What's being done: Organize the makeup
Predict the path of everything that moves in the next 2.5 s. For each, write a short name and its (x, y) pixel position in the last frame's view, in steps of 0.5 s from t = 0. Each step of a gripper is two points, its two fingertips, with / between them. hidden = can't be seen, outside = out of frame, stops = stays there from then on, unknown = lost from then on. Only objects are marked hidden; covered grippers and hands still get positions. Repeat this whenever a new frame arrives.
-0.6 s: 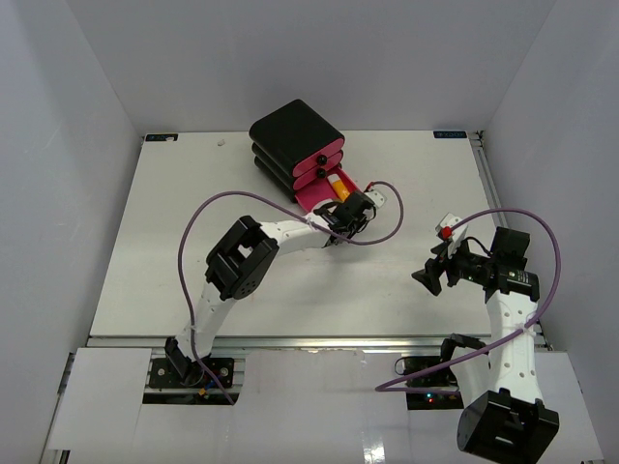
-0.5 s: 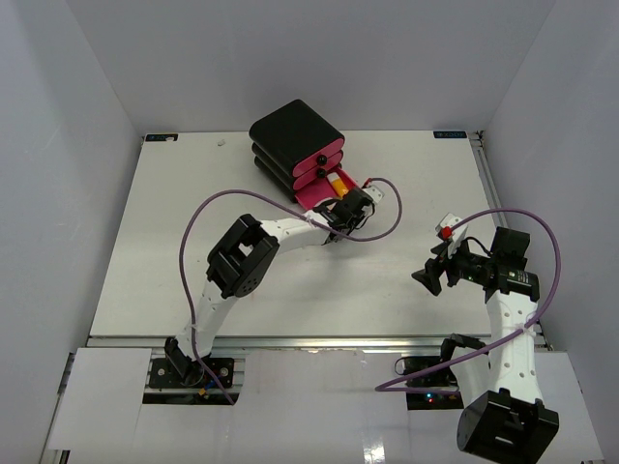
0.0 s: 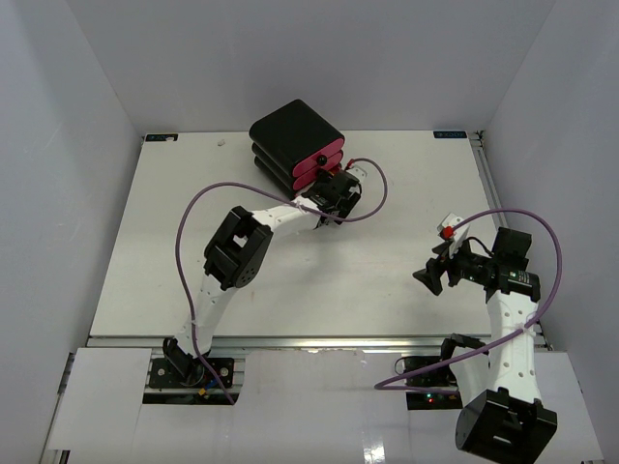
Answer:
robot's left gripper: (314, 195)/(334, 209) (307, 189)/(329, 205) (315, 193)/(339, 210) (262, 206)/(290, 225) (241, 232)/(270, 247) (242, 231)/(271, 246)
robot's right gripper: (413, 273)/(432, 250) (414, 272)/(434, 250) (415, 274)/(435, 251) (423, 259)/(447, 242) (431, 249)/(460, 238) (436, 244)/(467, 237)

